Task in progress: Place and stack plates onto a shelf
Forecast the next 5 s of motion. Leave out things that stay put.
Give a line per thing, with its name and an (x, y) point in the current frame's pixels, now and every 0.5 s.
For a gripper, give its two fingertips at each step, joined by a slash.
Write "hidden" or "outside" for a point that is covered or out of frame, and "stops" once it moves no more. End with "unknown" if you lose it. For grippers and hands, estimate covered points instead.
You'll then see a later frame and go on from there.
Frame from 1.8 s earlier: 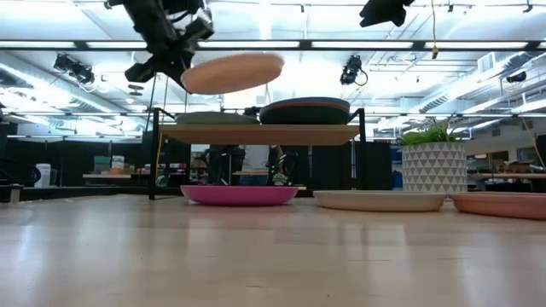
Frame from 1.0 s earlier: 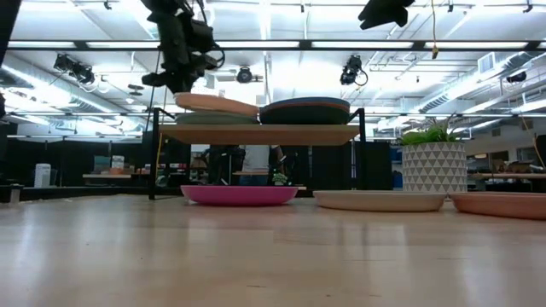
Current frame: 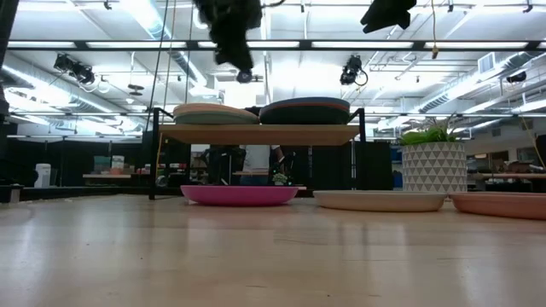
beige plate: (380, 200) (380, 200) (376, 200) (371, 200) (365, 200) (363, 153) (365, 75) (298, 39) (231, 70) (214, 103) (215, 108)
robot's left gripper: (249, 74)/(251, 68) (307, 121)/(308, 114) (357, 177)/(355, 175) (356, 181)/(351, 180) (347, 196)/(345, 197) (354, 163)/(354, 163) (359, 20)/(359, 20) outside (233, 48)/(233, 48) (223, 91)/(223, 91) (228, 88)/(230, 84)
robot's right gripper: (360, 24)/(363, 31) (367, 27)/(369, 35) (379, 21)/(381, 30) (380, 19)/(382, 28) (380, 19)/(382, 28) (380, 18)/(382, 28) (380, 18)/(381, 27) (370, 8)/(372, 16) (364, 15)/(367, 23) stops

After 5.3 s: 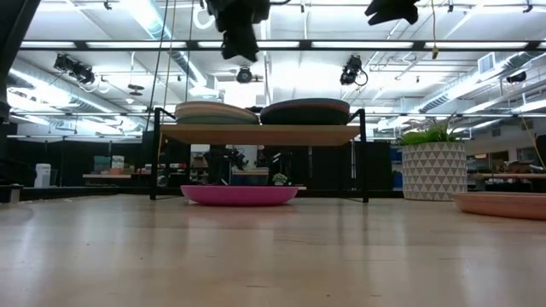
magenta plate: (239, 194) (239, 194) (239, 194) (239, 194) (257, 171) (295, 91) (310, 49) (307, 91) (304, 105) stops
robot's left gripper: (255, 62)/(256, 53) (262, 112)/(261, 104) (254, 164)/(255, 163) (248, 185)/(249, 187) (241, 195)/(242, 195) (312, 4)/(312, 2) (310, 7)/(310, 6) (314, 66)/(315, 64) (321, 28)/(326, 15) (295, 18)/(298, 3) outside
robot's right gripper: (364, 15)/(368, 23) (368, 18)/(371, 27) (369, 16)/(371, 25) (369, 14)/(371, 24) (369, 14)/(370, 24) (370, 17)/(372, 25) (372, 10)/(375, 18) (372, 10)/(376, 18) (396, 19)/(395, 30) (430, 65)/(427, 78) (480, 134)/(471, 143)

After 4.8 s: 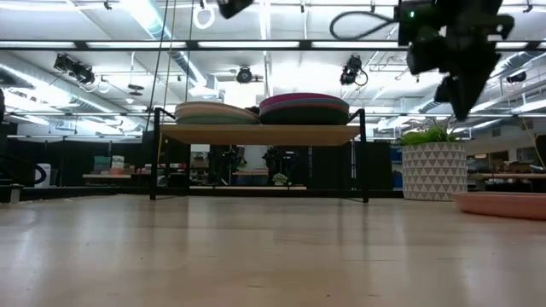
coral orange plate: (513, 205) (514, 205) (514, 205) (493, 121) (425, 30) (363, 5) (335, 2) (323, 1) (238, 3) (231, 35) (224, 67)
robot's left gripper: outside outside outside outside outside outside outside outside outside (217, 46)/(216, 48) (220, 80)/(219, 82)
robot's right gripper: (466, 108)/(460, 119) (468, 167)/(454, 172) (471, 202)/(457, 203) (481, 179)/(481, 179) (413, 93)/(414, 94) (382, 71)/(382, 72) (355, 57)/(356, 58) (330, 39)/(336, 57) (346, 10)/(348, 25) outside/(361, 11) outside/(357, 11)

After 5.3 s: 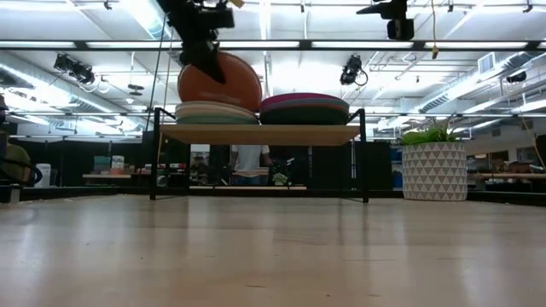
coral orange plate: (219, 86) (219, 96) (218, 106) (218, 112) stops
robot's left gripper: (226, 80)/(225, 82) (221, 78)/(223, 75) (227, 36)/(230, 21) (219, 6)/outside (186, 16)/(185, 3) (161, 40)/(159, 27) (153, 58)/(151, 44) (146, 79)/(145, 70) (138, 109)/(137, 104) stops
robot's right gripper: outside/(356, 11) outside/(356, 11) outside/(359, 8) (362, 18)/(361, 32) (374, 45)/(374, 58) (382, 73)/(382, 85) (391, 72)/(390, 81) (391, 104)/(391, 104) (392, 122)/(392, 123) stops

